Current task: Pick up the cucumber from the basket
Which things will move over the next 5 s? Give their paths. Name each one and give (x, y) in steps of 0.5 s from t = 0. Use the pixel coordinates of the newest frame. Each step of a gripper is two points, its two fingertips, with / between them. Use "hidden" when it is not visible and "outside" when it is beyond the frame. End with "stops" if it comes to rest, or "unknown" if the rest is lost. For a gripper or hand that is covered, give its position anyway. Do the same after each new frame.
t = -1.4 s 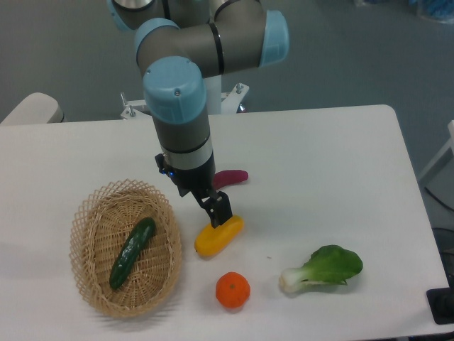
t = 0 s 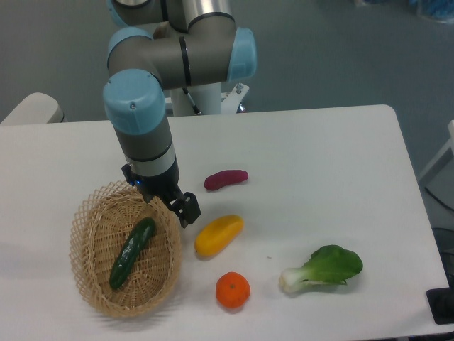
green cucumber: (132, 253) (132, 253) (132, 253) (132, 253) (132, 253) (132, 253) (132, 253) (133, 254) (143, 252) (171, 244) (199, 235)
gripper: (186, 223)/(151, 200) (171, 220)/(132, 204) (155, 227)/(118, 212) (150, 251)/(115, 234) (152, 246)/(118, 229) (151, 250)/(118, 234) (151, 255)/(118, 239) (150, 255)/(120, 240) (141, 252)/(130, 246) (140, 253)/(130, 248) (197, 235)/(186, 228)

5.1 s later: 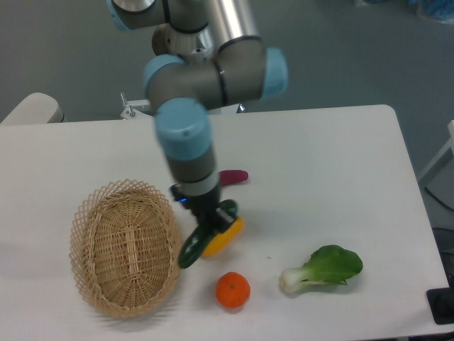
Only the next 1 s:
green cucumber: (206, 233) (233, 225) (260, 217)
gripper: (215, 230)/(205, 223) (256, 214)/(246, 205) (269, 217)/(260, 207)

